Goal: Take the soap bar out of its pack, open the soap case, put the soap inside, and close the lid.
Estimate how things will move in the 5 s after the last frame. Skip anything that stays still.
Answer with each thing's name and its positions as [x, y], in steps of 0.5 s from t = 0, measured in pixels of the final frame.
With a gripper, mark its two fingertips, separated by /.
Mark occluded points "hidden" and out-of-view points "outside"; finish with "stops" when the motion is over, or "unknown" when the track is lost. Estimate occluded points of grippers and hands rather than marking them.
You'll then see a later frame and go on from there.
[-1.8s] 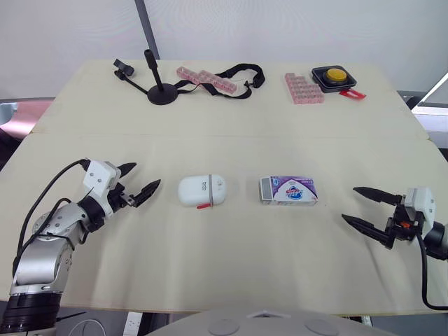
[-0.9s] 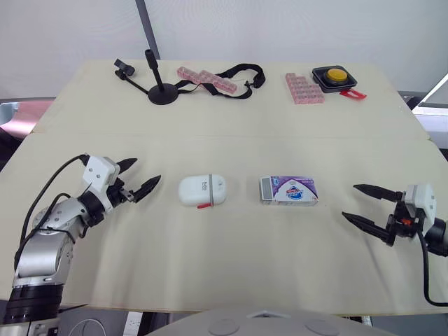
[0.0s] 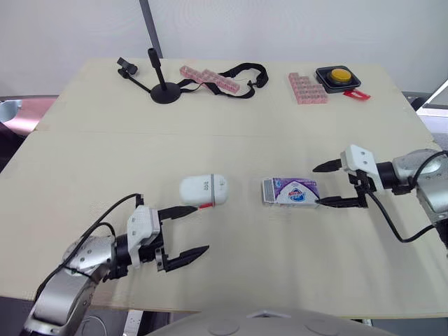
purple and white soap pack: [288, 191] [288, 191] [288, 191] [288, 191] [288, 191] [289, 190] [289, 188] [288, 183] [329, 172] [356, 158] [374, 150]
purple soap bar: hidden hidden hidden hidden hidden hidden [271, 188] [255, 186] [254, 191] stops
left gripper: [198, 208]/[209, 246] [202, 205]/[215, 242] [204, 208]/[218, 247] [206, 213]/[219, 254] [204, 217]/[217, 257] [203, 219]/[215, 260] [203, 220]/[215, 261] [202, 222]/[214, 262] [203, 221]/[215, 262] [205, 216]/[218, 256] [208, 211]/[221, 251]
right gripper: [312, 171]/[314, 201] [309, 173]/[313, 203] [308, 175]/[313, 206] [307, 176]/[311, 207] [307, 176]/[310, 205] [309, 177]/[309, 203] [310, 175]/[308, 199] [311, 167]/[311, 193] [354, 162]/[350, 186] [376, 162]/[363, 174] [391, 160]/[370, 166]

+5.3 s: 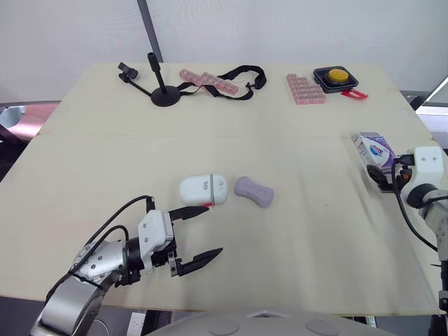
purple and white soap pack: [375, 152] [373, 152] [375, 152] [377, 152] [377, 152] [377, 152] [377, 152] [379, 153] [385, 156] [389, 157] [389, 157]
white soap case body: [197, 190] [197, 190] [197, 190] [197, 190] [199, 188] [200, 189] [199, 189] [198, 189] [205, 189] [216, 187] [220, 188]
white soap case lid: [220, 189] [220, 189] [220, 189] [220, 189] [221, 187] [223, 188] [222, 188] [222, 188] [233, 188] [245, 186] [248, 187]
left gripper: [209, 209]/[223, 248] [209, 195]/[223, 232] [198, 182]/[207, 217] [188, 170]/[192, 202] [194, 169]/[196, 200] [201, 173]/[200, 204] [201, 174]/[200, 206] [199, 173]/[200, 205] [208, 170]/[209, 207] [218, 168]/[220, 206] [222, 169]/[224, 207]
right gripper: [395, 158]/[367, 166] [386, 114]/[358, 129] [336, 146]/[323, 171] [286, 177]/[288, 213] [277, 184]/[282, 221] [279, 185]/[283, 222] [280, 185]/[283, 221] [274, 178]/[274, 208] [257, 176]/[250, 187] [248, 184]/[240, 190] [245, 185]/[238, 186]

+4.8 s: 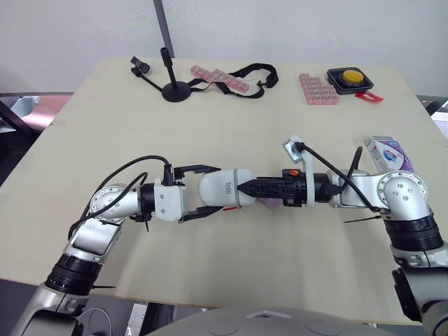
purple and white soap pack: [389, 157] [389, 157] [389, 157] [389, 157] hidden hidden hidden [389, 157] [389, 157] [385, 155] [381, 153]
white soap case body: [219, 188] [221, 189] [223, 190] [224, 190] [224, 190] [224, 190] [224, 190] [224, 189] [224, 189] [220, 191] [215, 198]
white soap case lid: [247, 187] [250, 188] [255, 191] [286, 187] [341, 182] [351, 187] [349, 192] [347, 195] [347, 195] [345, 193] [343, 192]
grey ribbed soap tray: hidden hidden hidden [230, 190] [230, 190] [230, 190] [230, 190] [230, 189] [229, 189] [225, 191] [221, 198]
left gripper: [221, 169]/[223, 207] [223, 170]/[225, 208] [224, 171]/[226, 209] [224, 172]/[226, 209] [223, 172]/[225, 209] [223, 172]/[226, 209] [223, 172]/[226, 209] [223, 171]/[226, 208] [222, 171]/[226, 207] [219, 174]/[222, 209] [215, 181]/[217, 216]
right gripper: [245, 184]/[237, 187] [246, 187]/[240, 185] [251, 190]/[246, 187] [284, 184]/[278, 185] [342, 175]/[335, 186] [353, 180]/[347, 195] [351, 184]/[345, 201] [350, 184]/[343, 207] [348, 180]/[340, 214] [322, 205]/[319, 245] [306, 219]/[306, 264]

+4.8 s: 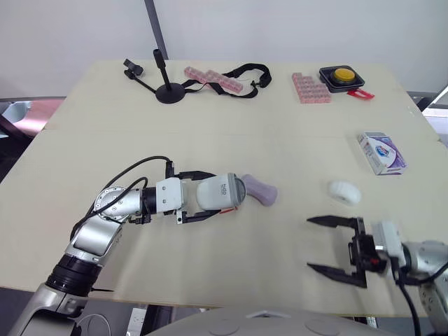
purple and white soap pack: [382, 153] [379, 152] [376, 150] stops
white soap case body: [218, 192] [211, 206] [205, 221] [208, 224] [204, 219] [194, 216] [179, 211] [176, 211] stops
grey ribbed soap tray: [223, 192] [217, 207] [211, 223] [223, 229] [224, 224] [224, 224] [223, 225] stops
left gripper: [217, 175]/[221, 210] [213, 189]/[211, 224] [209, 203]/[201, 238] [211, 206]/[203, 241] [207, 201]/[201, 235] [197, 199]/[190, 232] [182, 194]/[174, 228] [181, 192]/[171, 226] [180, 187]/[172, 225] [172, 188]/[174, 229] [170, 213]/[182, 255]
right gripper: [307, 219]/[307, 264] [305, 220]/[304, 264] [303, 220]/[302, 263] [306, 222]/[304, 262] [307, 224]/[305, 264] [307, 224]/[305, 264] [307, 220]/[305, 260] [305, 222]/[304, 263] [303, 218]/[302, 259] [294, 192]/[289, 227] [268, 161]/[257, 191]

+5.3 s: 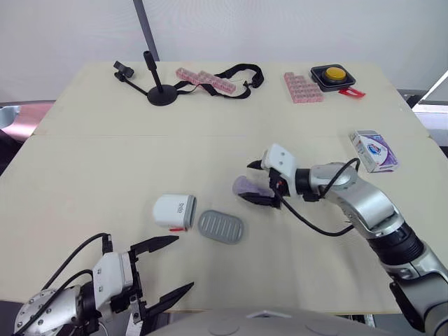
purple soap bar: [252, 190] [247, 193] [242, 196] [237, 200] [226, 217] [221, 224] stops
left gripper: [179, 237]/[195, 282] [179, 235]/[195, 279] [179, 233]/[195, 276] [178, 231]/[195, 272] [178, 226]/[194, 267] [177, 228]/[192, 268] [175, 223]/[190, 262] [172, 215]/[180, 255] [166, 193]/[165, 231] [171, 194]/[164, 230] [178, 195]/[169, 230]
right gripper: [246, 166]/[237, 195] [242, 173]/[235, 199] [238, 180]/[232, 204] [234, 188]/[230, 209] [225, 206]/[219, 226] [223, 207]/[216, 231] [230, 187]/[224, 220] [257, 200]/[258, 241] [265, 207]/[268, 249] [266, 206]/[269, 248] [274, 203]/[272, 242]

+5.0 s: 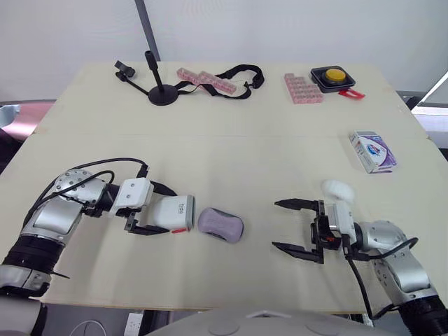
purple soap bar: [221, 227] [221, 227] [221, 227] [221, 226] [222, 225] [222, 223] [223, 219] [228, 215] [233, 211] [239, 209] [240, 204]
white soap case body: [174, 213] [176, 212] [178, 209] [178, 206] [178, 203] [177, 207] [177, 207] [183, 205] [189, 204] [198, 200] [206, 198]
grey ribbed soap tray: [221, 227] [221, 227] [221, 227] [221, 226] [223, 225] [222, 224] [224, 220] [229, 216] [234, 212] [240, 210] [240, 206]
left gripper: [178, 195]/[169, 230] [178, 194]/[172, 227] [180, 192]/[174, 225] [180, 188]/[174, 221] [180, 186]/[174, 219] [179, 189]/[172, 223] [179, 189]/[172, 222] [185, 187]/[178, 220] [191, 186]/[184, 219] [200, 183]/[194, 215] [208, 181]/[202, 213]
right gripper: [274, 203]/[272, 242] [277, 207]/[273, 245] [264, 203]/[261, 241] [238, 201]/[233, 238] [228, 209]/[221, 244] [228, 209]/[220, 241] [231, 207]/[224, 235] [236, 203]/[229, 230] [241, 199]/[234, 226] [247, 198]/[241, 224] [248, 193]/[243, 219]

